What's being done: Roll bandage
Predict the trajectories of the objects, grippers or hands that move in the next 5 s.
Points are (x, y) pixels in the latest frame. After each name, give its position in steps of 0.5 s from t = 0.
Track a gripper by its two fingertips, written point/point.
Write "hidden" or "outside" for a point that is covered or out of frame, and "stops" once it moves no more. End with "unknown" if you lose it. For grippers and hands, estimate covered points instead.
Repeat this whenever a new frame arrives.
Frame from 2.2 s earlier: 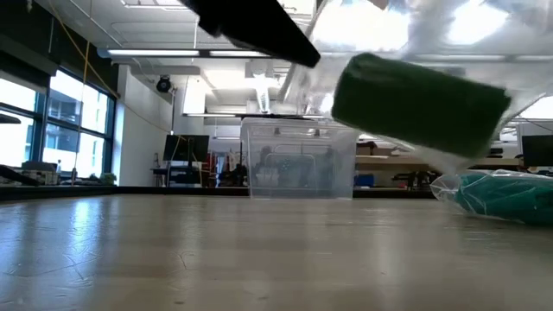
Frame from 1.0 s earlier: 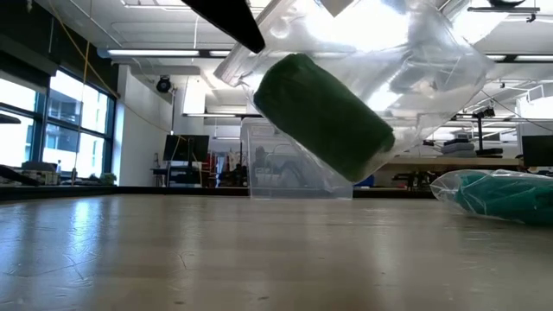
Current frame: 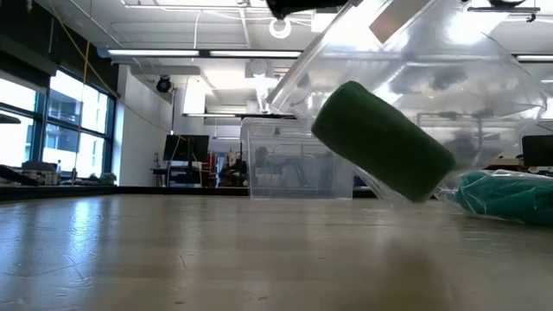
clear bag with dark green bandage roll: (406, 92) (409, 77) (411, 69) (413, 69) (413, 68) (413, 68) (412, 67) (430, 68) (454, 69) (451, 68) (441, 73)
robot's left gripper: outside outside outside outside outside outside outside outside (354, 27)/(354, 25) (328, 63)/(328, 62) (302, 59)/(301, 54)

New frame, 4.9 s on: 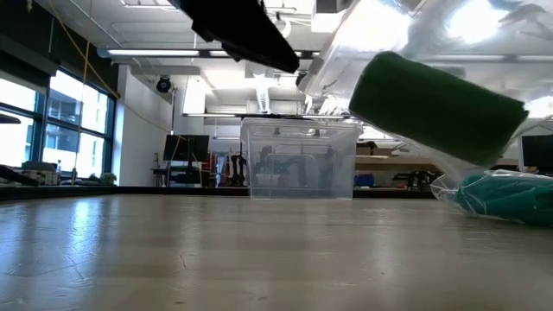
clear bag with dark green bandage roll: (441, 73) (441, 73) (434, 74) (360, 86) (402, 106) (473, 118) (453, 156) (423, 203) stops
clear plastic lid: (302, 124) (302, 124) (302, 124) (302, 124) (302, 124) (302, 124) (302, 124) (302, 124) (300, 124) (298, 122) (291, 85)
robot's left gripper: (297, 68)/(297, 66) (332, 35)/(335, 18) (350, 77)/(354, 70) (292, 92)/(292, 92) (308, 90)/(308, 90) (416, 71)/(416, 73) (326, 20)/(330, 15) (237, 95)/(241, 94) (220, 136)/(225, 135) (222, 132)/(228, 129) (222, 124)/(229, 119)
robot's right gripper: outside outside outside outside (512, 68)/(502, 82) outside (421, 73)/(425, 81) (331, 79)/(333, 82) (294, 119)/(296, 118) (290, 126)/(290, 126) (288, 70)/(288, 71)

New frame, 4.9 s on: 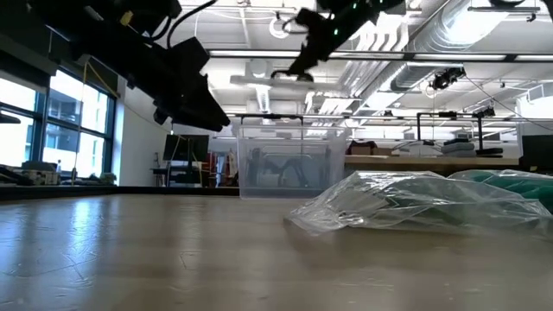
clear bag with dark green bandage roll: (423, 203) (423, 203) (423, 203) (423, 203) (423, 203) (423, 205) (426, 208) (431, 206) (437, 205) (443, 203) (450, 197)
clear bag with teal bandage roll: (501, 197) (501, 197) (501, 197) (501, 197) (501, 197) (501, 197) (502, 197) (503, 197) (504, 197) (507, 197) (513, 196)
clear plastic lid: (289, 85) (298, 88) (304, 164) (308, 189) (311, 204) stops
robot's left gripper: (223, 127)/(229, 122) (195, 65)/(194, 51) (189, 36)/(187, 22) (188, 38)/(187, 23) (194, 48)/(192, 33) (191, 48)/(181, 17) outside outside outside (370, 172)/(374, 180) (405, 244)/(408, 249)
robot's right gripper: (285, 81)/(286, 81) (288, 82)/(288, 83) (288, 146)/(287, 147) (338, 117)/(327, 123) (359, 176)/(334, 175) (378, 272)/(321, 244) (371, 275)/(340, 238) (392, 240)/(389, 238) outside outside outside

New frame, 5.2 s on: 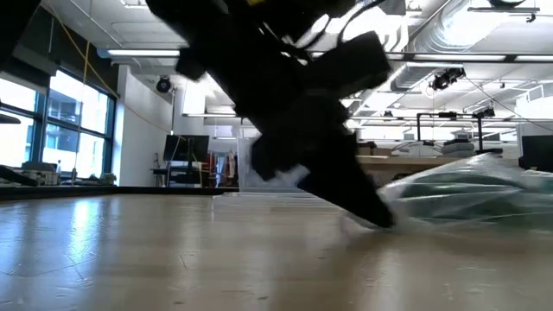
clear bag with dark green bandage roll: (454, 194) (327, 13) (295, 78) (287, 136) (288, 156) stops
clear bag with teal bandage roll: (517, 196) (520, 196) (520, 196) (520, 196) (520, 196) (520, 196) (498, 198) (462, 202) (452, 203) (450, 204) (393, 131)
robot's left gripper: (387, 224)/(388, 225) outside (274, 63)/(274, 63) (283, 116)/(286, 114) (262, 77)/(270, 70) (245, 38)/(247, 21) (213, 39)/(209, 8) (206, 20)/outside (203, 22)/outside (201, 29)/outside outside
robot's right gripper: outside outside outside outside outside outside outside (534, 95)/(515, 110) outside outside/(531, 226) (408, 169)/(407, 169)

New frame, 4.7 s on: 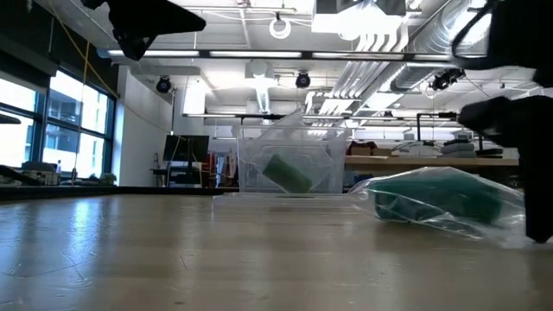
clear bag with dark green bandage roll: (288, 156) (288, 156) (288, 156) (288, 156) (288, 156) (288, 156) (288, 156) (286, 164) stops
clear bag with teal bandage roll: (449, 205) (356, 82) (149, 194) (144, 196) (129, 176) (119, 154) (234, 82) (281, 126) (292, 155) stops
robot's left gripper: (205, 24)/outside (225, 3)/outside (216, 42)/(225, 33) (167, 142)/(157, 133) (123, 235)/(116, 243) (112, 222)/(101, 229) (137, 107)/(145, 98) (142, 111)/(151, 105) (158, 68)/(166, 60) (152, 94)/(158, 87) (150, 103)/(156, 91)
robot's right gripper: outside/(523, 285) (339, 27)/(339, 27) (297, 32)/(297, 32) (296, 103)/(289, 104) (201, 217)/(197, 186) (177, 172)/(179, 167) (260, 37)/(260, 37) (288, 107)/(288, 107) (310, 113)/(314, 110) (328, 113)/(325, 117) (306, 159)/(306, 159)

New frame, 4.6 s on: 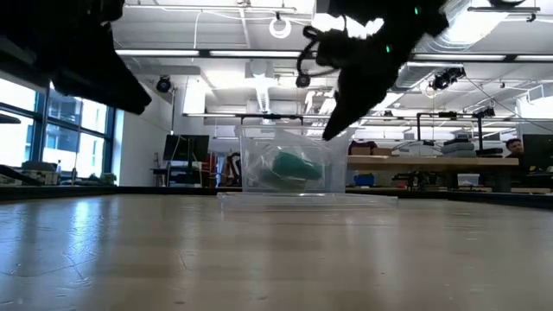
clear plastic lid: (308, 202) (316, 211) (325, 219) (328, 226) (330, 228) (356, 216) (360, 217) (354, 215) (352, 215) (351, 215) (318, 212)
robot's left gripper: (146, 108)/(151, 101) (153, 100)/(159, 87) (178, 122)/(186, 116) (240, 139)/(246, 132) (275, 193)/(275, 190) (259, 178)/(260, 172) (286, 188)/(286, 188) (289, 202)/(289, 202) stops
robot's right gripper: (324, 142)/(323, 143) (305, 166)/(304, 166) (325, 188)/(321, 194) (309, 165)/(306, 166) (407, 227)/(395, 217) (388, 189)/(376, 176) (346, 209)/(325, 191) (333, 219)/(319, 197) (334, 194)/(329, 175) (331, 222)/(323, 212) (308, 235)/(298, 213)

